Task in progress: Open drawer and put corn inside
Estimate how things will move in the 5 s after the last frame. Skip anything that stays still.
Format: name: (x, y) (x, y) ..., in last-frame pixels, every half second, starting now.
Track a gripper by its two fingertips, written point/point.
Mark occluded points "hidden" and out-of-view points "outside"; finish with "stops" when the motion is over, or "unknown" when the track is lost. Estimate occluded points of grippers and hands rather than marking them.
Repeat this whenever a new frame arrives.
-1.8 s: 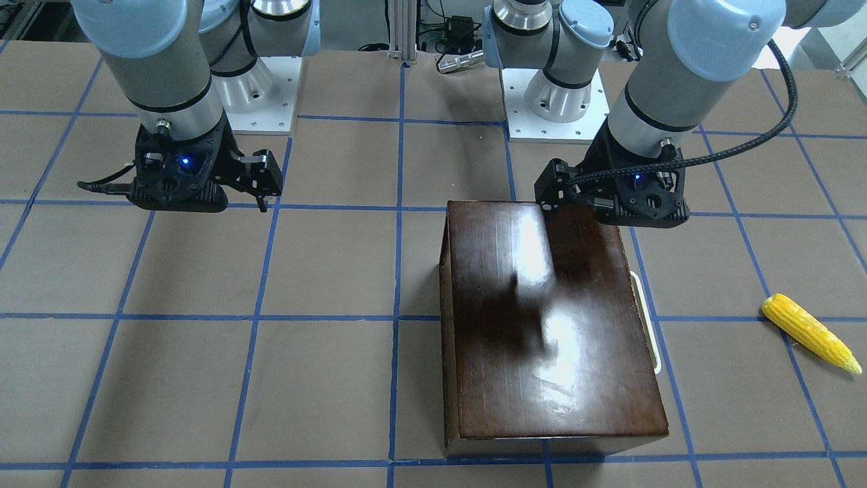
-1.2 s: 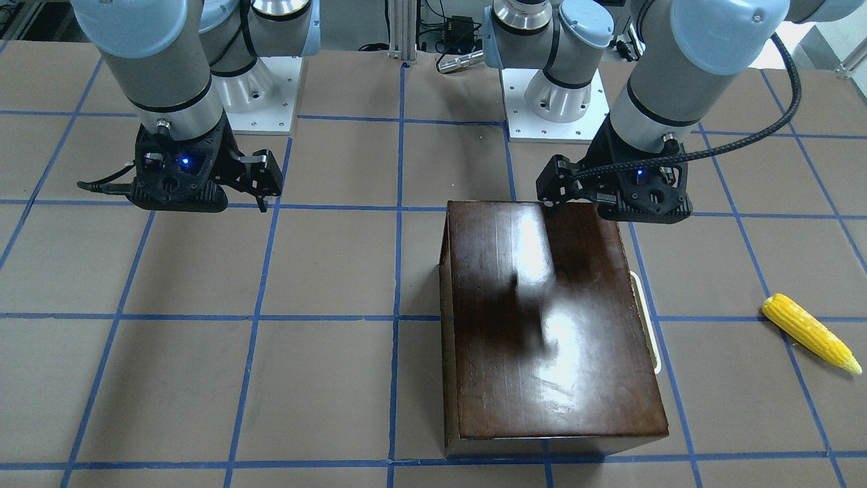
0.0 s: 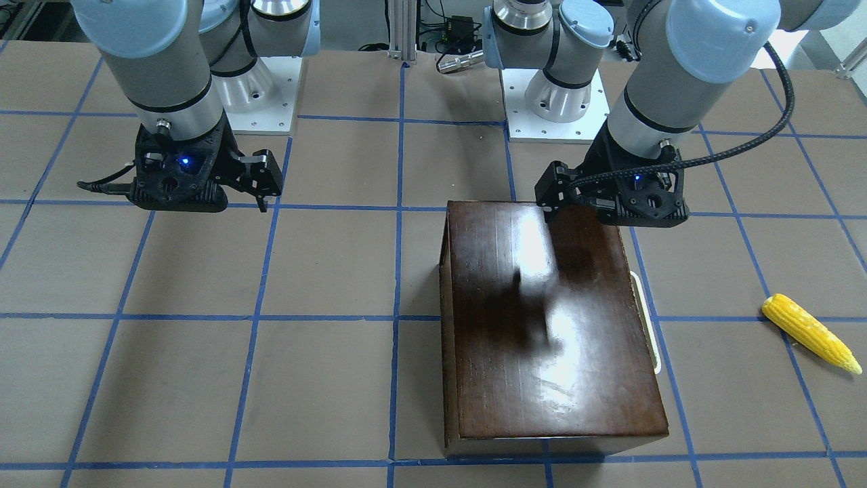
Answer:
robot's left gripper: (609, 221)/(548, 219) (611, 228)/(550, 226) (625, 230)/(562, 228) (688, 241)/(628, 246) (744, 270)/(688, 271) (739, 308)/(687, 302) (704, 328)/(658, 319) (688, 330)/(644, 319) (681, 332)/(639, 321) (674, 332)/(633, 322) (672, 334)/(631, 322)

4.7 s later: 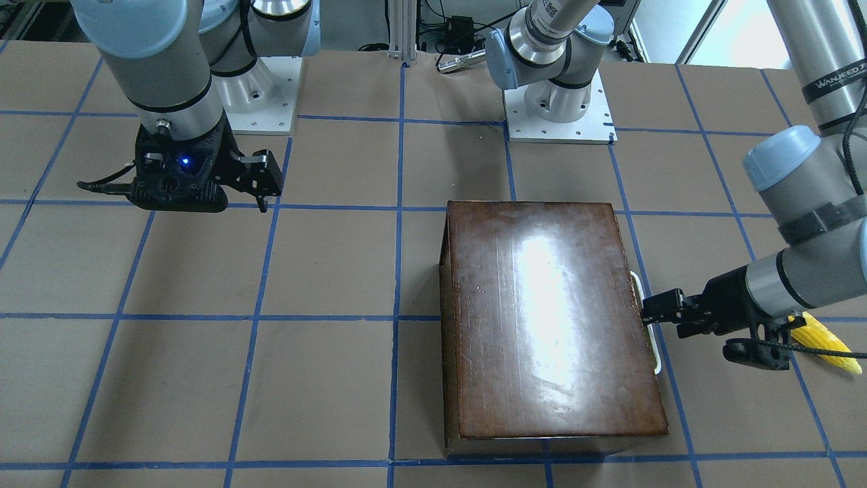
wooden drawer with white handle: (561, 325) (565, 325) (575, 325) (586, 325) (593, 325) (601, 325) (611, 325) (621, 324) (634, 324) (644, 324) (649, 324)
robot's left gripper: (673, 332)/(632, 322) (674, 334)/(634, 323) (684, 336)/(645, 325) (697, 337)/(657, 327) (709, 337)/(669, 326) (719, 336)/(679, 325) (729, 335)/(690, 324) (738, 335)/(698, 323) (747, 332)/(706, 321) (757, 329)/(716, 318) (776, 327)/(734, 317)

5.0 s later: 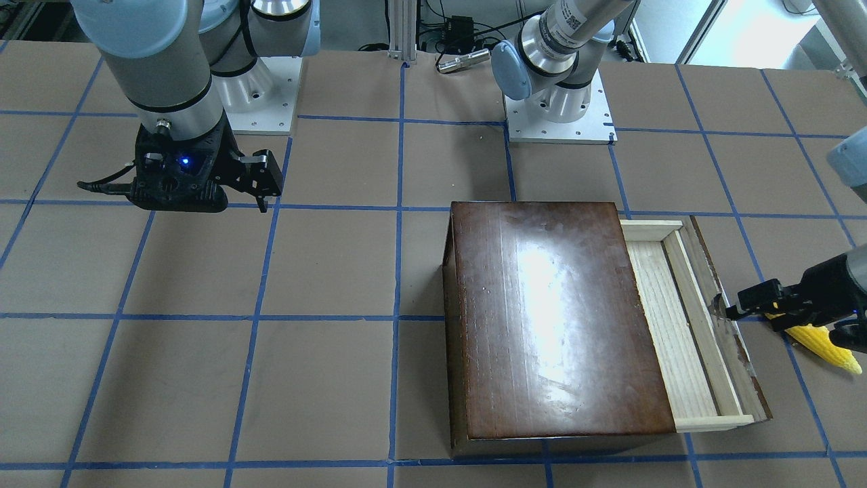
yellow corn cob: (810, 333) (810, 333) (810, 333) (810, 333) (810, 333) (810, 333) (812, 333) (821, 331) (829, 326) (832, 315) (831, 306)
robot's left gripper: (772, 327)/(730, 317) (831, 327)/(783, 322) (862, 312)/(819, 326) (854, 310)/(823, 333) (837, 312)/(810, 338) (821, 315)/(796, 341) (814, 318)/(794, 343) (816, 326)/(808, 334) (844, 326)/(836, 333) (862, 308)/(854, 313) (813, 308)/(801, 311)

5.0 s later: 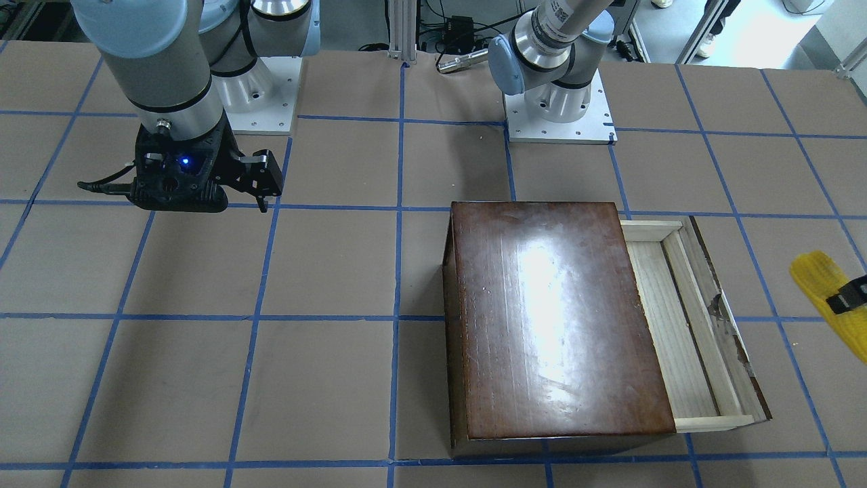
yellow corn cob: (836, 305) (774, 314) (713, 323) (688, 335) (675, 343) stops
robot's left gripper: (820, 307)/(808, 310) (738, 313)/(726, 315) (705, 311)/(693, 312) (693, 321)/(681, 321) (670, 332)/(659, 333) (696, 328)/(656, 330) (724, 302)/(669, 304) (731, 268)/(663, 265) (686, 245)/(615, 239) (636, 217)/(569, 217) (617, 205)/(554, 207)

